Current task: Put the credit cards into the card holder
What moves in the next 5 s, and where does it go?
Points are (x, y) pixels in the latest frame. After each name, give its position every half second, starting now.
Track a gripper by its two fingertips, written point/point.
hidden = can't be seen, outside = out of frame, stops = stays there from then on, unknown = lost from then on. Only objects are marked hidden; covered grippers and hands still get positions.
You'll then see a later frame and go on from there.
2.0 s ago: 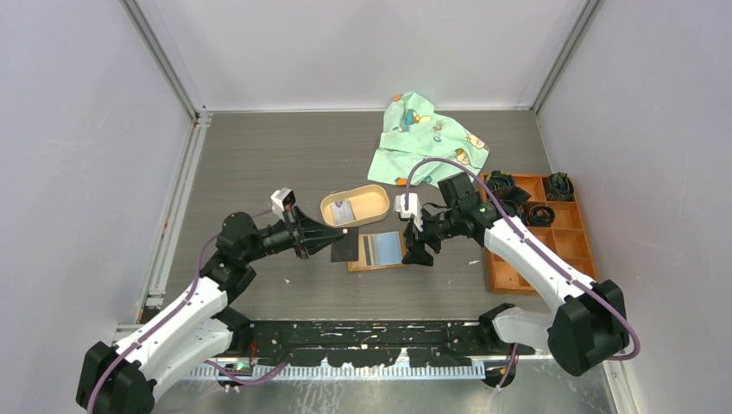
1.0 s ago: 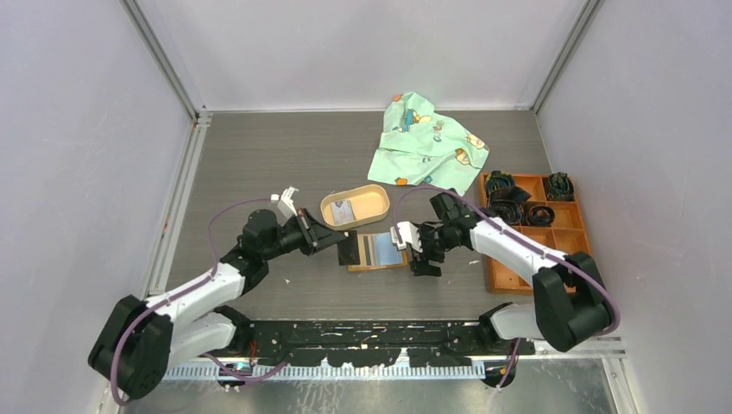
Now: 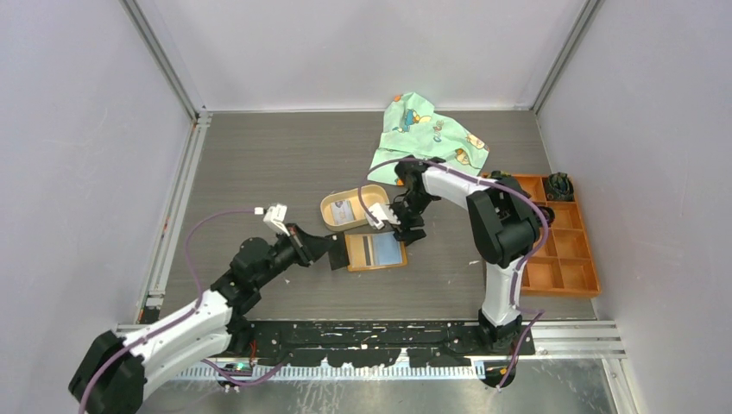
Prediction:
orange card holder: (377, 250) (355, 263) (352, 263) (353, 264) (355, 266) (358, 268) (359, 269) stops
black credit card: (339, 252) (331, 265) (334, 262) (342, 255) (345, 261) (347, 265) (348, 262) (349, 264) (351, 268) stops
robot's left gripper: (333, 240)/(333, 240) (326, 254)/(326, 254) (331, 251)/(332, 251) (340, 245)/(340, 245) (343, 249)/(344, 249) (344, 255)/(344, 255) (343, 251)/(343, 251) (343, 250)/(343, 250) (347, 255)/(347, 255) stops
robot's right gripper: (405, 245)/(394, 228) (385, 260)/(375, 248) (393, 266)/(382, 250) stops

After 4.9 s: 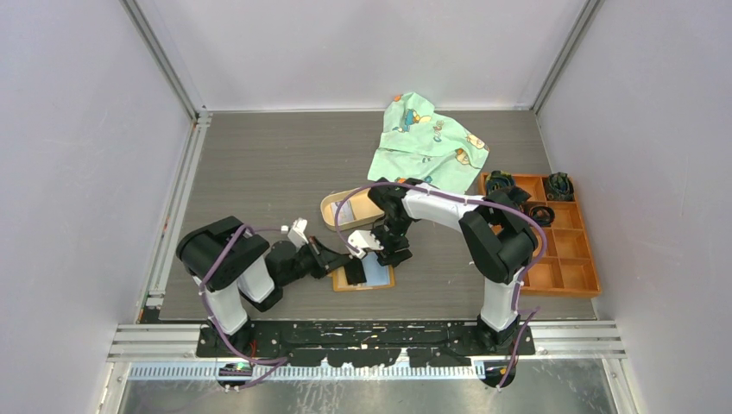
robot's left gripper: (350, 258)/(350, 258) (351, 261)/(352, 261) (354, 260)/(354, 260) (355, 261)/(355, 261) (359, 262)/(360, 262) (361, 264)/(363, 262) (362, 265)/(364, 264) (360, 264)/(362, 263) (359, 267)/(361, 266) stops
robot's right gripper: (393, 267)/(381, 252) (393, 267)/(381, 252) (393, 267)/(381, 252) (393, 267)/(381, 252) (394, 269)/(381, 252) (397, 264)/(383, 242) (379, 266)/(373, 258) (354, 297)/(353, 297) (354, 284)/(354, 283) (350, 281)/(349, 280) (347, 281)/(347, 281)

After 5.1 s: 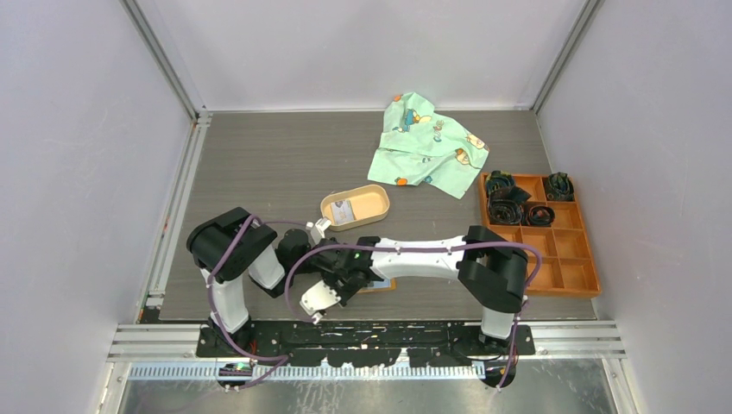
robot's left gripper: (362, 272)/(364, 270) (362, 271)/(365, 268) (363, 268)/(366, 265) (361, 259)/(365, 258) (342, 233)/(356, 237) (344, 245)/(356, 245) (344, 249)/(354, 244) (346, 249)/(361, 249) (340, 253)/(352, 252) (354, 257)/(361, 257) (362, 261)/(369, 261)
robot's right gripper: (347, 282)/(347, 281) (355, 280)/(355, 280) (367, 273)/(366, 273) (380, 266)/(373, 248) (394, 245)/(398, 224) (398, 228)/(407, 221) (410, 217)/(423, 216) (406, 227)/(420, 229) (393, 227)/(410, 233) (387, 245)/(394, 248) (383, 253)/(388, 256)

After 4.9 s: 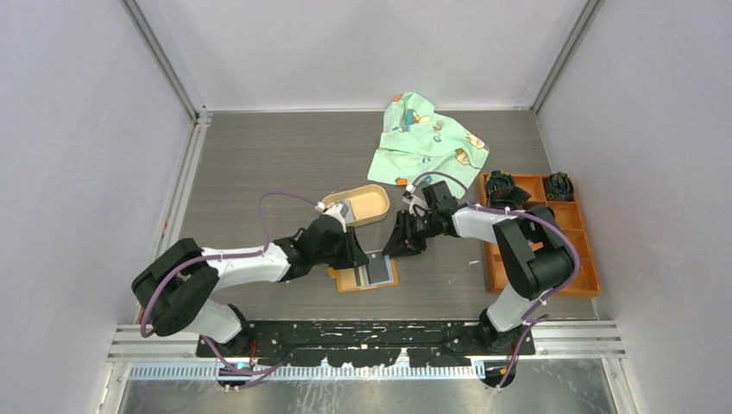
robot's right gripper: (383, 253)/(389, 255) (383, 258)/(387, 259) (382, 261)/(386, 262) (379, 261)/(383, 262) (375, 258)/(379, 261) (370, 254)/(374, 258) (366, 260)/(368, 262) (363, 264)/(364, 265) (363, 268)/(364, 270) stops

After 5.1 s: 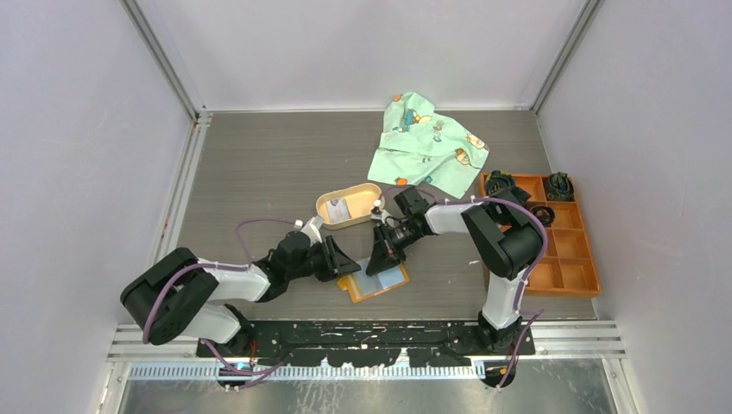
robot's left gripper: (354, 269)/(359, 266) (352, 268)/(357, 265) (353, 269)/(359, 266) (354, 268)/(360, 265) (355, 267)/(361, 264) (348, 266)/(354, 264) (336, 253)/(342, 253) (308, 234)/(328, 236) (311, 221)/(327, 218) (317, 219)/(329, 214) (323, 216)/(329, 214)
robot's right gripper: (367, 273)/(368, 274) (376, 275)/(379, 267) (385, 296)/(382, 270) (378, 292)/(376, 265) (378, 287)/(378, 261) (390, 271)/(394, 246) (384, 254)/(385, 253) (406, 220)/(422, 196) (364, 187)/(379, 180) (336, 197)/(352, 195) (335, 207)/(350, 206)

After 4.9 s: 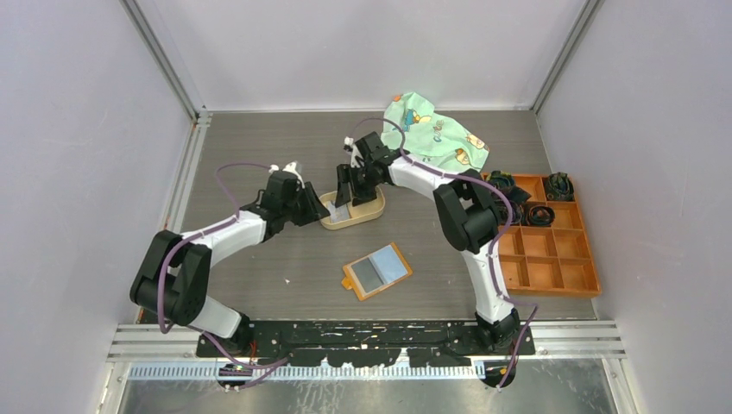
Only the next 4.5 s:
robot's right gripper: (336, 206)/(352, 205) (329, 208)/(343, 208) (327, 207)/(340, 209) (325, 201)/(335, 206) (332, 204)/(344, 206) (327, 206)/(338, 208) (324, 196)/(330, 201) (326, 209)/(334, 211) (332, 216)/(333, 216) (340, 205)/(341, 205)

